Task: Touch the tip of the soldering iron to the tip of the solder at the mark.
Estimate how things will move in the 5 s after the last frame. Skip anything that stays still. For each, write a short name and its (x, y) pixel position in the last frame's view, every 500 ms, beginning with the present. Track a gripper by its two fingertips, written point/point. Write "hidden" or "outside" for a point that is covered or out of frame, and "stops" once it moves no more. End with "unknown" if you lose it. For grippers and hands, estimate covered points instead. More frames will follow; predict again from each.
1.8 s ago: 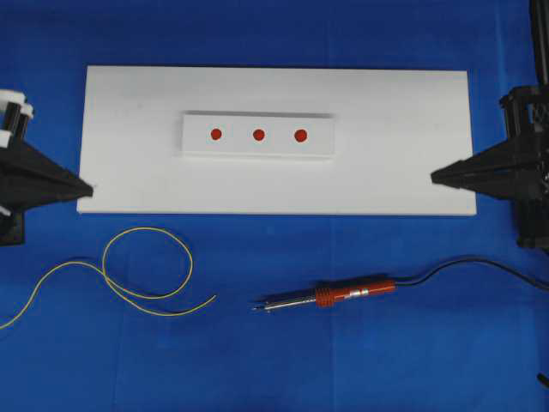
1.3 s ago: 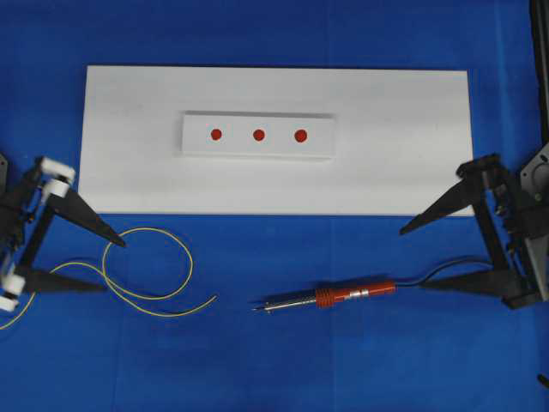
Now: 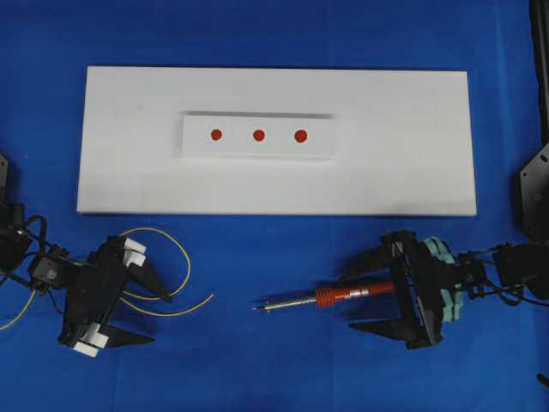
red-handled soldering iron: (333, 295) (336, 295) (338, 295) (342, 295) (343, 269) (339, 196) (345, 140) (345, 131) (340, 129) (340, 129) (330, 128)
yellow solder wire: (116, 282) (115, 285) (114, 287) (113, 289) (114, 280) (117, 254) (119, 233) (120, 228) (114, 228) (111, 228) (109, 228)
robot's left gripper: (167, 299)/(146, 345) (158, 313)/(153, 324) (159, 319)/(157, 324) (150, 325)/(148, 330) (156, 317)/(154, 322) (189, 213)/(189, 218) (206, 155)/(206, 159) (206, 148)/(207, 153) (187, 153)/(187, 157) (179, 158)/(180, 163) (179, 157)/(180, 161)
robot's right gripper: (356, 329)/(346, 276) (349, 301)/(347, 287) (348, 294)/(347, 287) (359, 300)/(358, 292) (361, 291)/(359, 283) (352, 191)/(353, 184) (359, 142)/(360, 135) (359, 141)/(361, 134) (352, 138)/(354, 131) (352, 138)/(354, 131) (347, 137)/(348, 131)

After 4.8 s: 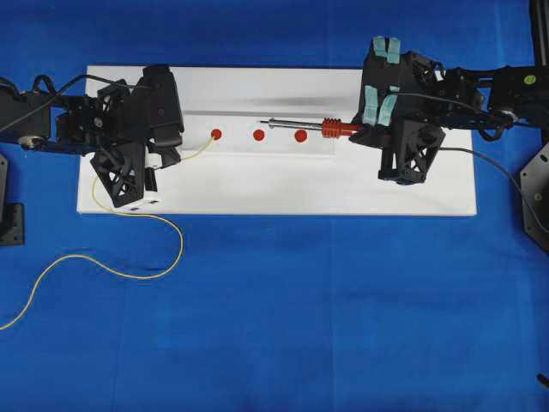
red-handled soldering iron: (340, 129) (314, 128) (295, 128) (292, 132) stops
robot's left gripper: (180, 158)/(180, 163) (179, 157)/(180, 162) (178, 157)/(179, 162) (182, 156)/(182, 161) (182, 156)/(183, 160) (182, 158)/(183, 162) (182, 160)/(183, 164) (182, 160)/(183, 164) (182, 160)/(183, 164) (182, 160)/(183, 164) (164, 160)/(165, 165)
robot's right gripper: (353, 138)/(354, 131) (326, 136)/(328, 129) (305, 133)/(306, 126) (304, 139)/(305, 132) stops

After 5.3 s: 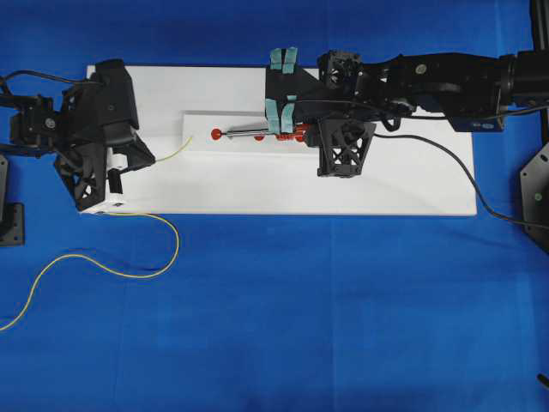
red-handled soldering iron: (290, 132) (310, 127) (341, 130) (341, 129) (343, 130) (345, 130) (342, 130) (336, 132) stops
yellow solder wire: (100, 228) (100, 228) (100, 228) (106, 227) (117, 228) (124, 229) stops
robot's left gripper: (154, 159)/(154, 164) (154, 159)/(155, 164) (155, 159)/(155, 163) (174, 156)/(175, 161) (220, 154)/(221, 158) (229, 158)/(230, 162) stops
robot's right gripper: (304, 137)/(305, 131) (323, 131)/(324, 124) (356, 138)/(357, 131) (356, 137)/(357, 130) (357, 138)/(358, 131) (359, 139)/(360, 132) (359, 138)/(361, 131) (347, 140)/(348, 133) stops

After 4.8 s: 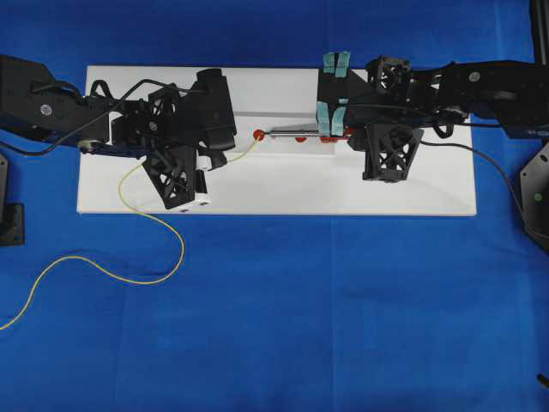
red-handled soldering iron: (334, 134) (334, 134) (334, 134) (334, 134) (334, 134) (339, 133) (353, 130) (390, 135) stops
yellow solder wire: (125, 230) (125, 230) (125, 230) (125, 230) (124, 230) (122, 229) (120, 230) (121, 230) (131, 229) (142, 227) (142, 227)
robot's left gripper: (228, 161)/(229, 165) (228, 160)/(229, 165) (228, 161)/(229, 165) (228, 161)/(229, 165) (228, 161)/(229, 165) (207, 155)/(208, 160) (206, 156)/(207, 160) (207, 156)/(207, 161) (248, 154)/(249, 159) (269, 161)/(269, 166) (269, 161)/(269, 166)
robot's right gripper: (350, 142)/(351, 135) (350, 141)/(351, 134) (350, 142)/(351, 135) (350, 141)/(351, 134) (350, 142)/(351, 135) (350, 142)/(351, 135) (363, 138)/(364, 131) (406, 143)/(407, 136) stops

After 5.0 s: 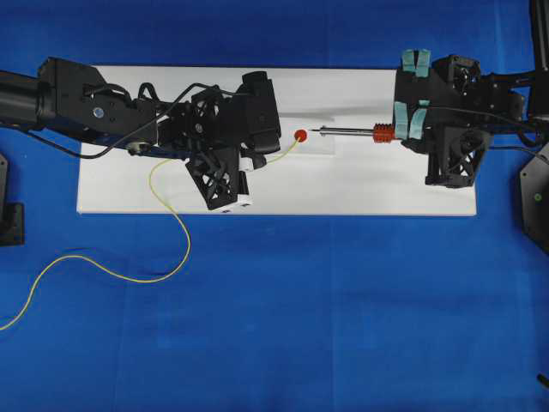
red-handled soldering iron: (390, 133) (387, 137) (377, 137) (376, 137) (376, 137) (376, 137) (376, 137) (376, 137) (376, 137) (376, 137) (381, 132)
robot's left gripper: (269, 161)/(269, 166) (270, 161)/(271, 165) (270, 161)/(271, 165) (269, 161)/(270, 165) (269, 161)/(270, 165) (269, 161)/(270, 165) (270, 160)/(271, 165) (270, 160)/(271, 165) (269, 161)/(270, 165) (244, 151)/(245, 156) (240, 152)/(240, 157)
robot's right gripper: (404, 142)/(406, 135) (403, 146)/(404, 139) (393, 146)/(394, 139) (392, 145)/(394, 139) (392, 145)/(393, 138) (392, 145)/(393, 138) (392, 145)/(393, 138) (392, 145)/(394, 138) (392, 145)/(393, 139) (392, 145)/(393, 138) (395, 141)/(396, 134)

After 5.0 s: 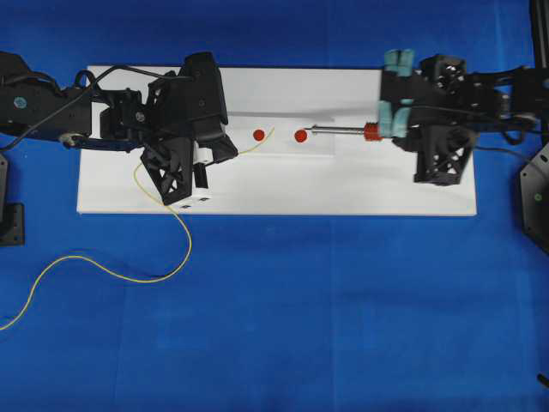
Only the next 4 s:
red-handled soldering iron: (381, 132) (384, 177) (387, 221) (387, 261) (371, 280) (356, 299) (350, 306) stops
yellow solder wire: (132, 227) (130, 246) (127, 266) (125, 283) (121, 288) (117, 293) stops
robot's left gripper: (239, 152)/(240, 157) (238, 152)/(239, 157) (235, 216)/(235, 221) (193, 331)/(192, 336) (175, 351)/(173, 356) (173, 342)/(166, 358) (171, 324)/(149, 373) (183, 233)/(168, 288) (162, 150)/(154, 207)
robot's right gripper: (396, 140)/(397, 133) (432, 140)/(434, 133) (418, 177)/(418, 169) (398, 274)/(397, 266) (370, 309)/(368, 302) (364, 317)/(360, 302) (376, 339)/(361, 282) (394, 228)/(388, 160) (410, 160)/(417, 96)

